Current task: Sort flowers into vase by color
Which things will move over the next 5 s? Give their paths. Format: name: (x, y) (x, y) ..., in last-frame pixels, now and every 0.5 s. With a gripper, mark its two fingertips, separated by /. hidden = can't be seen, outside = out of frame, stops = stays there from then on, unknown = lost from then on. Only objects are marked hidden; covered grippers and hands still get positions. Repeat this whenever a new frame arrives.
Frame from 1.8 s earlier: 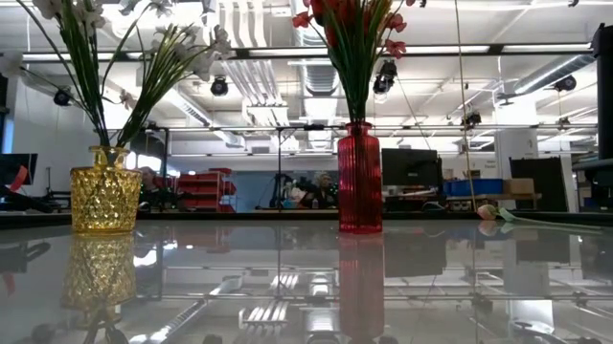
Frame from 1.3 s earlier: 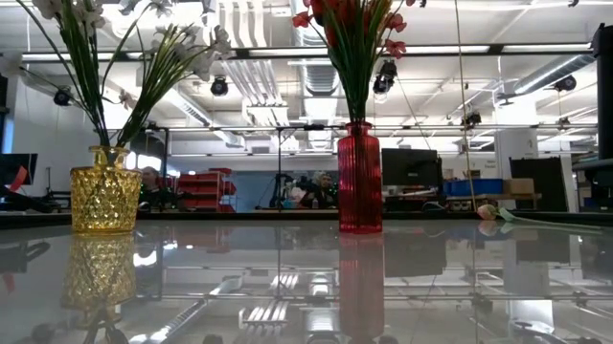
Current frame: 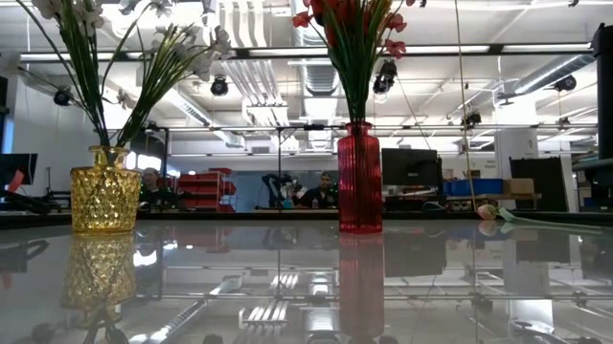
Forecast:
pale pink tulip: hidden hidden hidden hidden (141, 18) (129, 33) (124, 44) (117, 52) (111, 57) (97, 60) (88, 62)
robot's left gripper: outside outside outside outside outside outside outside (135, 30)/(135, 30) (117, 47)/(112, 34) (89, 48)/(76, 13) (92, 1)/outside
robot's right gripper: outside outside outside outside outside outside outside outside outside (401, 4)/(429, 15) (433, 64)/(460, 64)

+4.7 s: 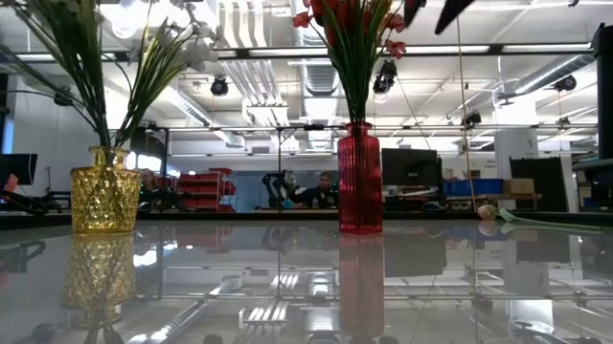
pale pink tulip: (529, 219) (529, 219) (529, 219) (527, 219) (524, 219) (513, 218) (452, 94) hidden hidden hidden hidden
robot's left gripper: (93, 30)/outside outside outside outside outside outside outside outside outside outside outside
robot's right gripper: (410, 29)/(438, 34) (451, 87)/(478, 82) (481, 151)/(510, 141) (495, 196)/(515, 189) (513, 222)/(530, 219) (508, 223)/(509, 223) (437, 90)/(438, 90) outside outside outside outside

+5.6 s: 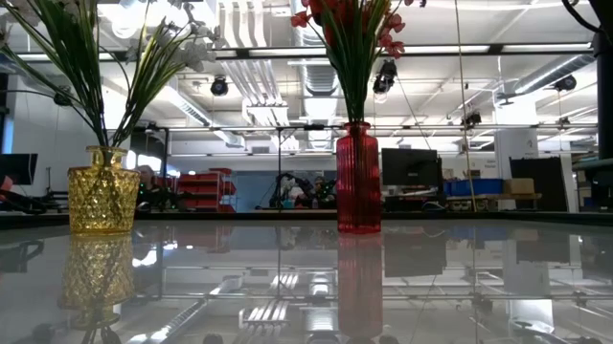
pale pink tulip: hidden hidden (111, 8) (124, 21) (131, 41) (144, 63) (160, 75) stops
pale pink tulip: (86, 63) (86, 63) (86, 63) (86, 63) (83, 64) (102, 71) stops
yellow glass vase: (104, 194) (104, 194) (104, 194) (104, 194) (106, 194) (129, 195) stops
robot's left gripper: outside outside outside outside outside (157, 26)/(156, 22) (137, 6)/outside outside outside outside outside

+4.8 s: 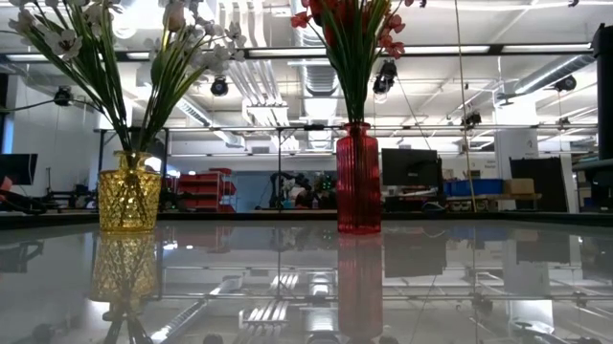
pale pink tulip: (160, 75) (160, 75) (160, 75) (160, 75) (160, 75) (160, 75) (166, 78) (170, 81) stops
pale pink tulip: (102, 71) (102, 71) (102, 71) (102, 71) (102, 71) (103, 71) (109, 74) (113, 78) stops
yellow glass vase: (129, 195) (129, 195) (129, 195) (129, 195) (129, 195) (129, 195) (135, 196) (140, 196) stops
robot's left gripper: outside outside outside outside outside outside (97, 7)/outside (64, 34)/outside (89, 58)/(23, 27) stops
robot's right gripper: outside outside outside outside (473, 44)/(473, 44) (479, 93)/(479, 93) (477, 98)/(477, 98) (477, 105)/(477, 105) (476, 105)/(476, 105) (492, 110)/(491, 110) (491, 109)/(491, 109)

